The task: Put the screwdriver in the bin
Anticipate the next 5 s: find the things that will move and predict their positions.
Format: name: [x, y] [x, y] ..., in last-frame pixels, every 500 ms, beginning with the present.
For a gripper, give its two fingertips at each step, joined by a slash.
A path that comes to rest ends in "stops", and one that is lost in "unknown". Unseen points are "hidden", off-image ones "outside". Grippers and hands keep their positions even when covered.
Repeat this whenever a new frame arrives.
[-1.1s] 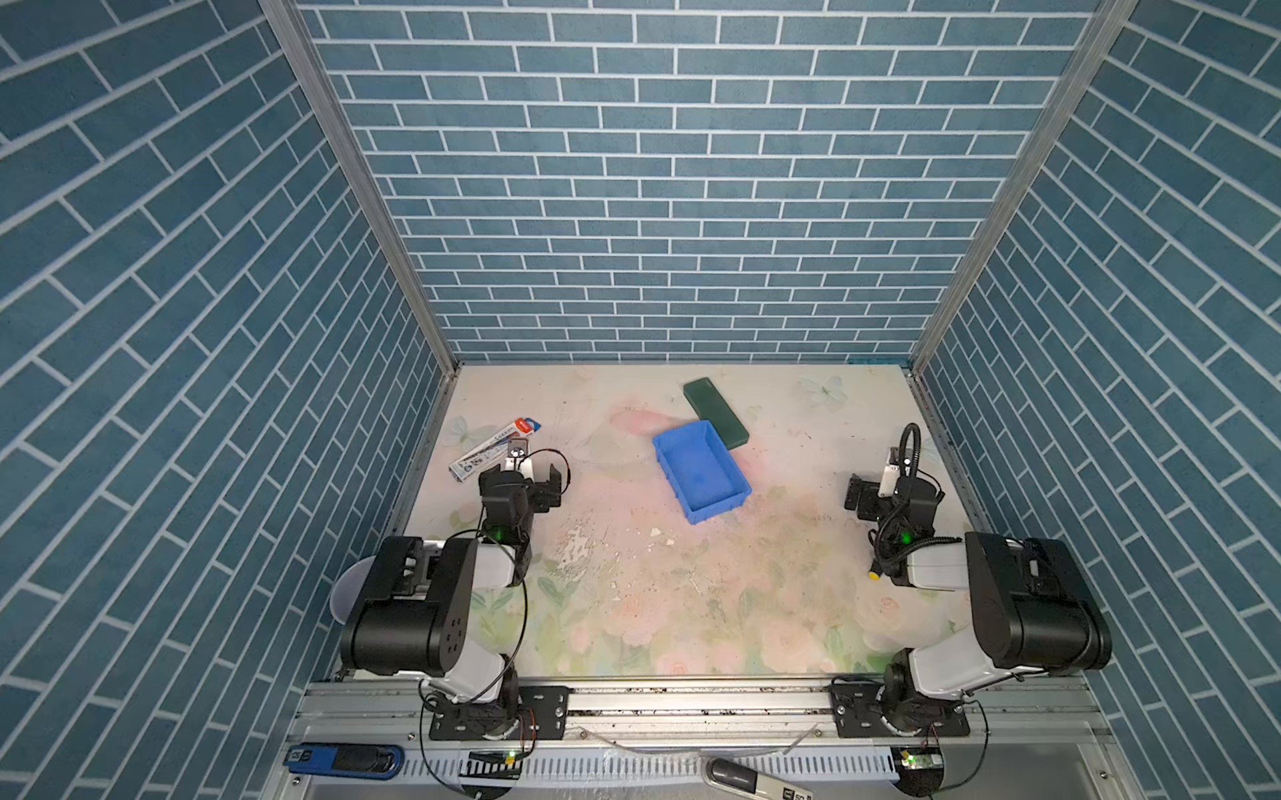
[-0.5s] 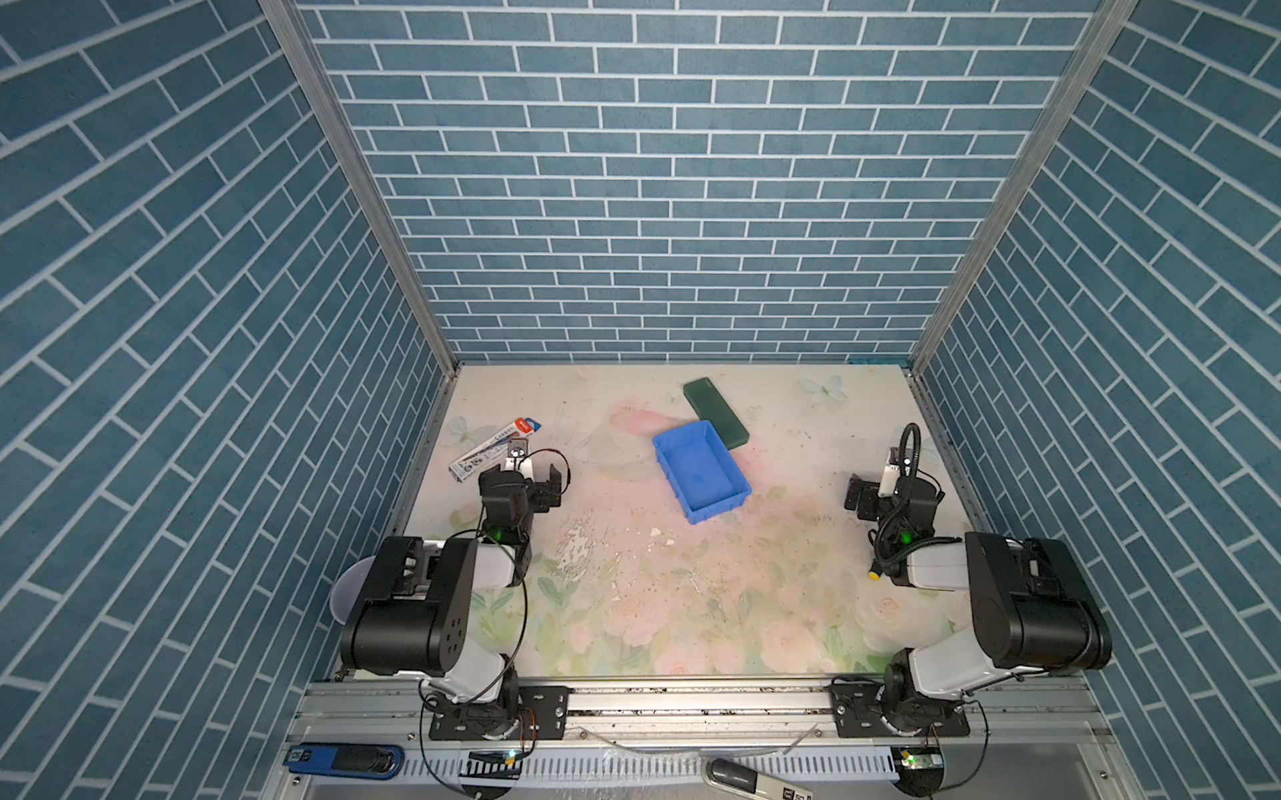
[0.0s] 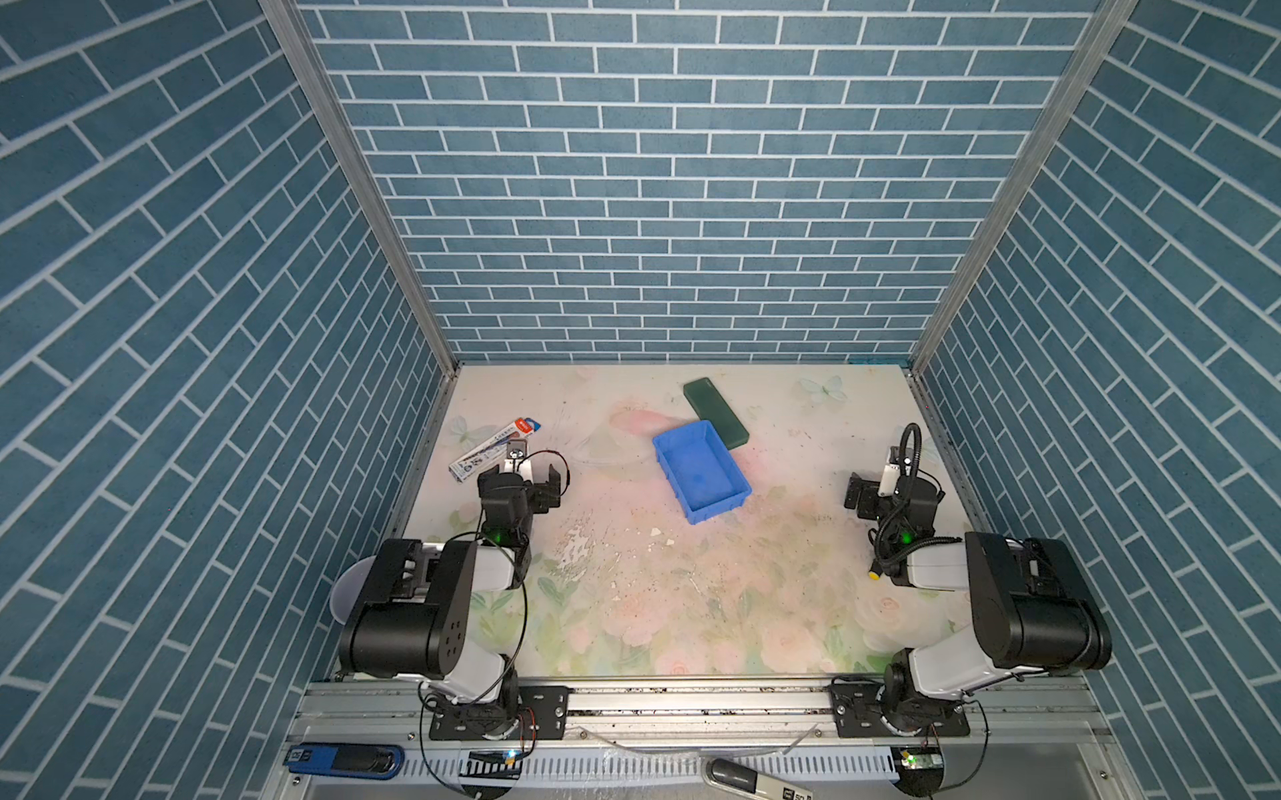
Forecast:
black and yellow screwdriver: [885, 552] [885, 552] [885, 552] [885, 552] [885, 552] [885, 552] [883, 550] [883, 548] [877, 529] [867, 490] [803, 454]
left gripper: [482, 472]/[554, 468] [486, 461]/[558, 460] [571, 435]/[629, 455] [685, 464]/[711, 515] [733, 505]/[748, 568] [742, 510]/[760, 576] [742, 510]/[758, 576] [741, 512]/[757, 578] [724, 506]/[742, 571] [692, 496]/[714, 558] [655, 497]/[683, 556]
right gripper: [853, 476]/[919, 482] [862, 461]/[932, 469] [874, 458]/[941, 469] [878, 484]/[934, 505] [866, 525]/[913, 554] [868, 539]/[903, 565] [871, 546]/[890, 562] [871, 550]/[885, 560] [864, 535]/[880, 544] [853, 502]/[871, 510] [795, 469]/[810, 474]

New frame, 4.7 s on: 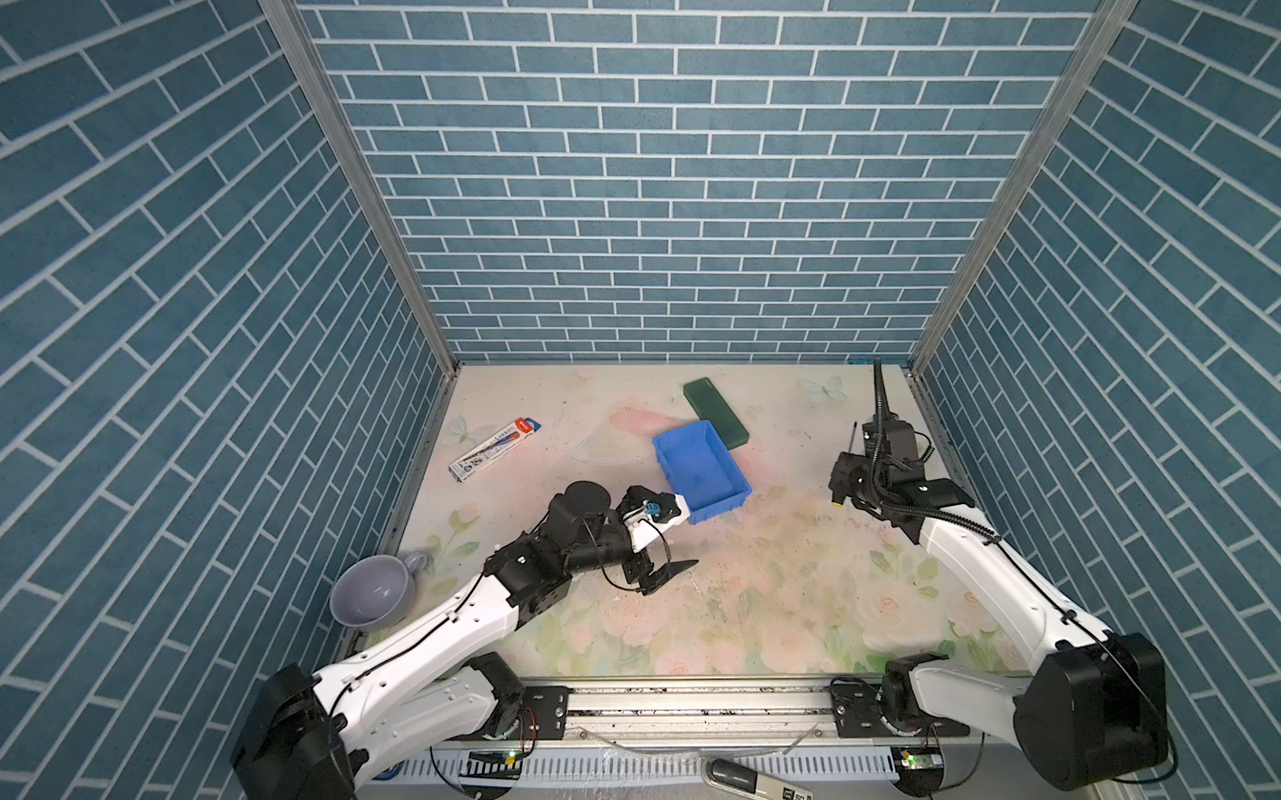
black and yellow screwdriver: [843, 468] [769, 443] [718, 443] [701, 461] [697, 470] stops
left gripper: [673, 498]/[699, 562] [639, 497]/[670, 552] [627, 499]/[658, 551] [628, 501]/[658, 555] [630, 503]/[659, 557] [631, 504]/[659, 558] [611, 476]/[651, 517] [565, 460]/[617, 481] [510, 470]/[572, 474] [489, 476]/[558, 474] [484, 472]/[554, 468]
right gripper: [833, 482]/[849, 488] [762, 458]/[777, 461] [712, 459]/[727, 459] [697, 475]/[713, 470] [696, 482]/[714, 475] [695, 485]/[719, 475] [702, 457]/[740, 449] [745, 433]/[798, 430] [816, 444]/[878, 446] [852, 466]/[916, 474] [861, 474]/[925, 488]

